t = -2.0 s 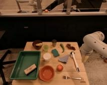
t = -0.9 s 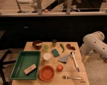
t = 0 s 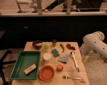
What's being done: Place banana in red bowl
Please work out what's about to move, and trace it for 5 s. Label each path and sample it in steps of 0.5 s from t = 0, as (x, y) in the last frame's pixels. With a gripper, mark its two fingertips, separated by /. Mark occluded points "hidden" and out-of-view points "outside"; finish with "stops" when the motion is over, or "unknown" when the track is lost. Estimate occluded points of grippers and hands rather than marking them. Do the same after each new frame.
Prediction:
robot's right gripper: (83, 62)/(80, 50) (83, 62)/(80, 50) (83, 62)/(80, 50) (79, 59)/(77, 47) (72, 55)/(71, 44) (68, 54)/(68, 42) (67, 53)/(68, 42) (59, 51)/(60, 40) (53, 48)/(54, 38) (49, 47)/(51, 37) (49, 47)/(51, 37)

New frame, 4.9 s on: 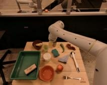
robot's right gripper: (49, 47)/(51, 37) (49, 47)/(51, 37) (43, 44)/(45, 35) (41, 44)/(44, 35) (40, 45)/(43, 36) (39, 46)/(41, 37) (40, 46)/(41, 38) (40, 46)/(42, 38) (40, 47)/(42, 39) (40, 46)/(42, 40) (41, 44)/(41, 43)

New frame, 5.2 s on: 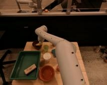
yellow banana: (39, 44) (38, 43) (38, 42) (37, 42) (38, 43) (38, 44) (40, 48) (40, 48) (41, 49) (44, 52) (46, 54)
robot's right gripper: (41, 44)/(41, 43) (41, 42)/(41, 42) (40, 41)/(40, 40) (40, 40)/(40, 39) (41, 41)/(41, 41) (42, 44)/(43, 43) (45, 48)/(46, 47) (45, 48)/(46, 47) (46, 48)/(46, 48) (49, 52)/(49, 52) (51, 55)/(51, 54)

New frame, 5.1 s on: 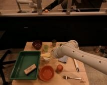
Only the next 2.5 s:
yellow banana: (46, 55) (47, 60) (48, 65) (48, 71) (48, 73) (47, 73)
robot's right gripper: (51, 55)/(51, 55) (53, 59)/(53, 58) (53, 64)/(53, 63) (54, 70)/(54, 69) (52, 72)/(52, 71) (51, 72)/(51, 71)

